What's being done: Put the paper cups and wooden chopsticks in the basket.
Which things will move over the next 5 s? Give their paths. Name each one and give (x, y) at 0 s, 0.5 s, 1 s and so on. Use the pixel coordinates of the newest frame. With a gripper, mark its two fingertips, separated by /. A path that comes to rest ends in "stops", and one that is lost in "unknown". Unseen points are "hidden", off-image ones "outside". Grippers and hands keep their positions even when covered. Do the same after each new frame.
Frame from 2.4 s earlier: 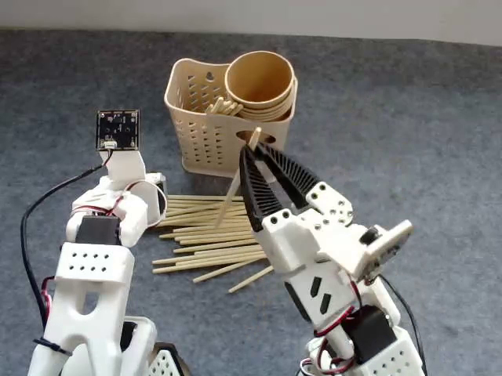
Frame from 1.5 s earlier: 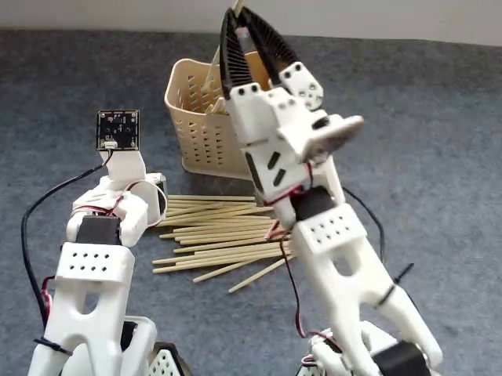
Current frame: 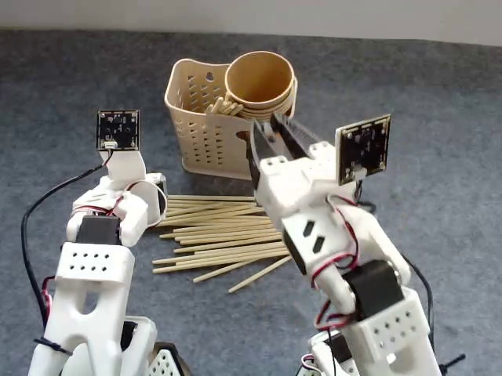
wooden chopstick: (290, 257) (290, 257) (290, 257) (290, 257) (290, 257) (291, 256) (299, 262) (303, 259) (296, 239) (295, 223) (296, 206)
wooden chopstick: (262, 258) (262, 258) (262, 258) (262, 258) (262, 258) (262, 256) (274, 268) (290, 278) (296, 266) (298, 243) (300, 215)
wooden chopstick: (227, 261) (227, 261) (227, 261) (227, 261) (227, 261) (227, 261) (229, 271) (232, 280) (232, 295) (232, 317) (233, 316)
wooden chopstick: (266, 244) (266, 244) (266, 244) (266, 244) (266, 244) (266, 243) (271, 250) (273, 260) (261, 259) (250, 244) (247, 215)
wooden chopstick: (226, 253) (226, 253) (226, 253) (226, 253) (226, 253) (226, 253) (232, 262) (237, 270) (237, 272) (238, 277) (238, 277)
wooden chopstick: (249, 254) (249, 254) (249, 254) (249, 254) (249, 254) (249, 253) (253, 261) (257, 269) (253, 263) stops
right gripper: (253, 119)/(274, 114) (284, 167)/(305, 164) (315, 214)/(336, 213) (330, 235)/(349, 237) (333, 239)/(351, 243) (330, 229)/(346, 239) (336, 228)/(346, 237) (344, 224)/(350, 230) (345, 206)/(350, 211) (339, 185)/(345, 190) (329, 162)/(336, 167)

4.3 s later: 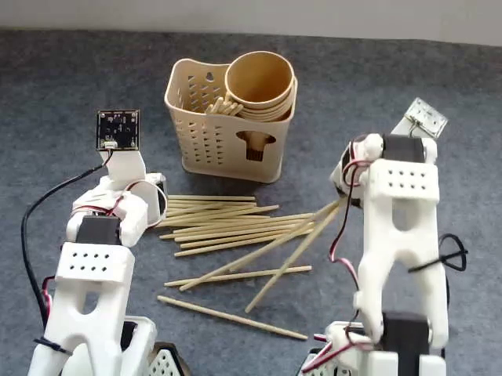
wooden chopstick: (295, 230) (296, 213) (289, 202) (281, 170) (234, 89) (207, 74) (198, 116) (197, 128) stops
wooden chopstick: (296, 254) (299, 226) (309, 230) stops
wooden chopstick: (251, 256) (248, 226) (244, 239) (220, 277) (211, 292) (208, 298) stops
right gripper: (343, 194)/(349, 200) (333, 171)/(340, 176) (319, 159)/(327, 163) (300, 138)/(309, 141) (249, 61)/(264, 64) (220, 48)/(236, 48) (211, 70)/(230, 66) (235, 128)/(256, 123) (296, 175)/(317, 174) (326, 193)/(346, 194) (325, 190)/(343, 194)

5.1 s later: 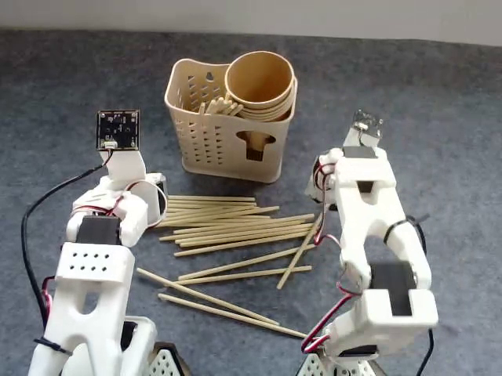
wooden chopstick: (313, 230) (311, 230) (312, 231) (314, 228) (298, 220) (272, 198) (256, 156) (227, 103) hidden hidden hidden
right gripper: (325, 189)/(342, 193) (329, 187)/(336, 190) (332, 186)/(338, 189) (330, 190)/(336, 193) (310, 188)/(316, 190) (277, 172)/(286, 171) (258, 143)/(268, 140) (231, 78)/(242, 75) (208, 37)/(221, 32) (192, 26)/(207, 17) (225, 60)/(239, 53)

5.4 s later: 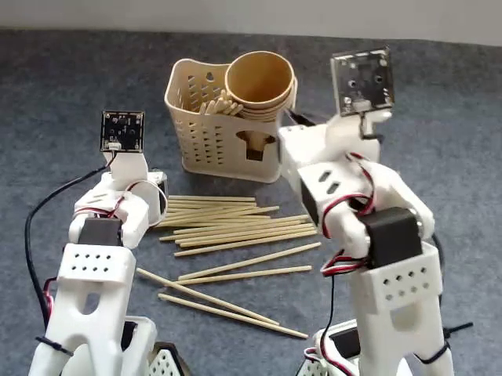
wooden chopstick: (208, 298) (208, 298) (208, 298) (208, 298) (208, 298) (208, 298) (207, 296) (209, 290) (210, 272) (196, 177) (180, 59)
left gripper: (130, 214)/(136, 214) (130, 214)/(136, 214) (130, 214)/(136, 214) (149, 220)/(158, 224) (178, 236)/(189, 247) (195, 270)/(200, 289) (192, 282)/(195, 298) (190, 287)/(191, 294) (188, 273)/(190, 278) (177, 188)/(180, 193) (176, 60)/(181, 62)
right gripper: (278, 113)/(288, 109) (325, 186)/(333, 186) (360, 210)/(366, 211) (366, 213)/(373, 215) (373, 215)/(379, 218) stops

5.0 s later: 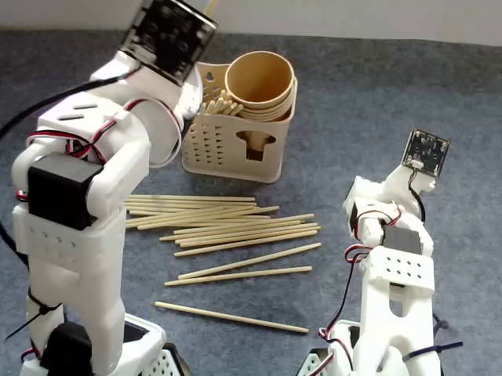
wooden chopstick: (180, 59) (186, 47) (191, 47) (192, 84) stops
left gripper: (176, 60)/(181, 62) (182, 31)/(189, 31) (187, 20)/(195, 18) (185, 53)/(195, 52) (161, 96)/(187, 97) (218, 174)/(239, 187) (240, 244)/(252, 264) (237, 296)/(242, 317) (218, 308)/(221, 329) (207, 302)/(212, 322) (203, 301)/(207, 320)

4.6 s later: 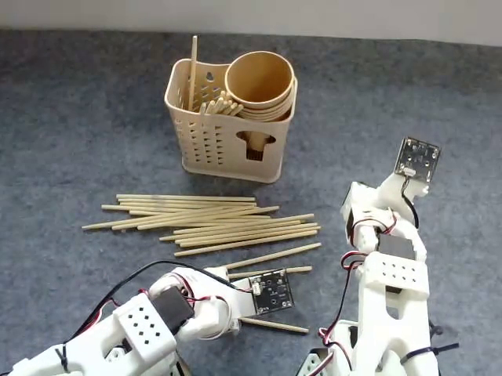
wooden chopstick: (231, 317) (231, 317) (233, 300) (227, 272) (211, 211) (185, 132) (182, 67) (187, 57) (197, 85) stops
left gripper: (206, 301)/(210, 321) (202, 301)/(206, 320) (200, 304)/(202, 310) (198, 280)/(200, 285) (191, 226)/(195, 230) (175, 147)/(181, 149) (175, 68)/(183, 67) (173, 42)/(186, 42) (171, 53)/(191, 55) (173, 113)/(192, 117) (182, 162)/(199, 170)

